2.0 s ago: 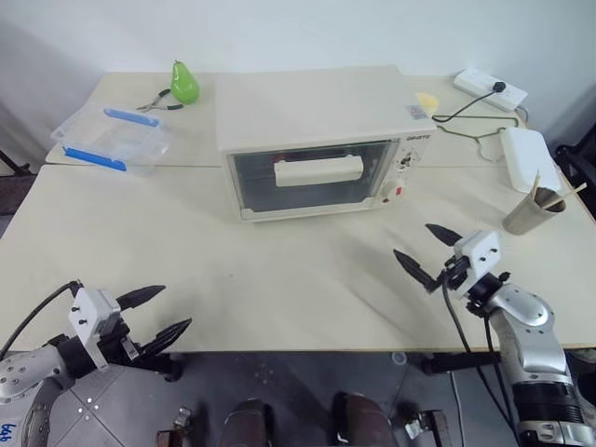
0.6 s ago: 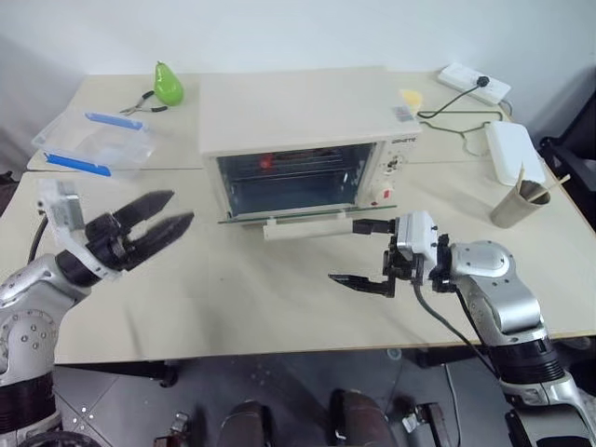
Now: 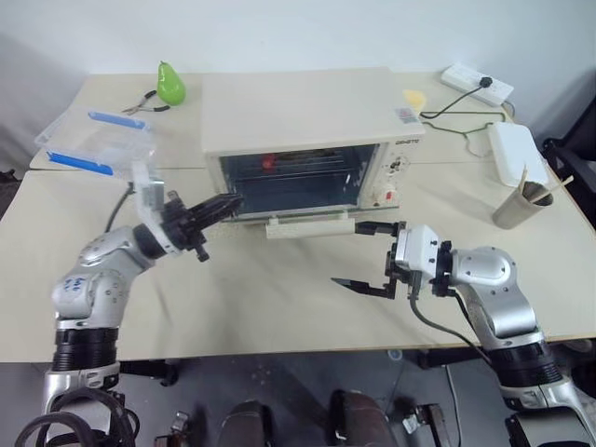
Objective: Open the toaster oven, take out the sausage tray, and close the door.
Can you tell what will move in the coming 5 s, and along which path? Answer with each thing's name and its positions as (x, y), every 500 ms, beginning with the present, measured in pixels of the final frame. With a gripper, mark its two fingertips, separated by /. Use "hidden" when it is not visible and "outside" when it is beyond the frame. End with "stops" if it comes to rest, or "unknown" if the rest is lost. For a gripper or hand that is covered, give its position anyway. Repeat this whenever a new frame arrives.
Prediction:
glass oven door with white handle: (306, 218) (307, 249) (303, 250) (299, 250) (299, 250) (293, 252) (287, 250) (289, 248) (299, 246) stops
metal baking tray: (293, 156) (302, 156) (294, 156) (290, 156) (289, 156) (282, 162) (280, 156) (280, 175) (297, 215) (308, 225) (300, 231)
red sausage: (269, 156) (277, 156) (270, 156) (264, 156) (264, 156) (257, 160) (256, 156) (261, 177) (276, 213) (286, 224) (277, 229)
white toaster oven: (308, 141) (316, 142) (307, 142) (302, 142) (301, 142) (294, 142) (290, 140) (292, 140) (305, 140) stops
left gripper: (239, 195)/(244, 199) (265, 240)/(267, 243) (239, 231)/(255, 246) (204, 219)/(237, 249) (209, 208)/(242, 237) (217, 196)/(249, 226) (223, 170)/(253, 198) (219, 165)/(247, 194) (216, 179)/(239, 205) (217, 209)/(228, 228) (251, 229)/(248, 235)
right gripper: (343, 227)/(331, 279) (437, 258)/(416, 299) (386, 202)/(371, 229) (319, 159)/(318, 169) (305, 158)/(305, 165) (298, 166)/(298, 170) (295, 169)/(295, 173) (298, 199)/(300, 205) (315, 239)/(318, 244) (328, 248)/(331, 254) (323, 252)/(327, 259)

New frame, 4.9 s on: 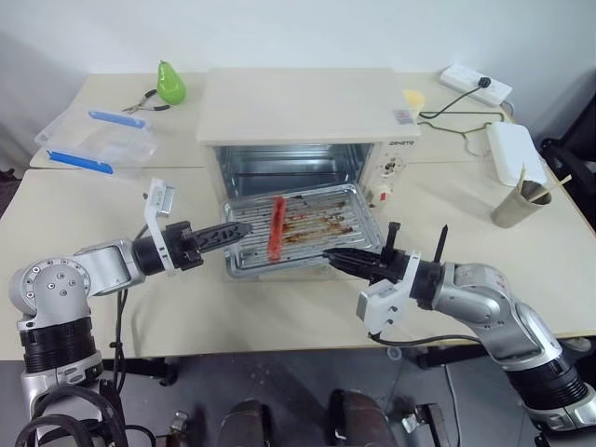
glass oven door with white handle: (299, 246) (299, 246) (301, 247) (303, 247) (303, 247) (303, 247) (304, 228) (306, 179) stops
metal baking tray: (301, 230) (297, 233) (295, 241) (232, 270) (187, 266) (142, 263) (131, 252) (144, 250) (196, 274) (247, 273) (281, 275)
red sausage: (277, 228) (277, 232) (277, 242) (242, 265) (202, 259) (161, 253) (138, 244) (135, 244) (204, 271) (262, 274) (292, 278)
white toaster oven: (305, 140) (306, 140) (310, 141) (318, 142) (318, 142) (318, 142) (318, 142) (318, 141) (322, 141) stops
left gripper: (251, 227)/(248, 233) (250, 237)/(247, 242) (248, 246)/(244, 250) (190, 283)/(186, 291) (153, 292)/(153, 299) (116, 301)/(119, 308) (110, 291)/(113, 298) (122, 283)/(125, 291) (157, 294)/(156, 302) (202, 280)/(198, 287) (238, 268)/(233, 275)
right gripper: (323, 251)/(327, 258) (321, 255)/(326, 263) (333, 230)/(323, 276) (402, 230)/(388, 266) (392, 246)/(385, 265) (381, 262)/(381, 264) (375, 239)/(375, 243) (368, 190)/(368, 194) (390, 227)/(384, 262) (417, 250)/(407, 299) (431, 265)/(415, 314)

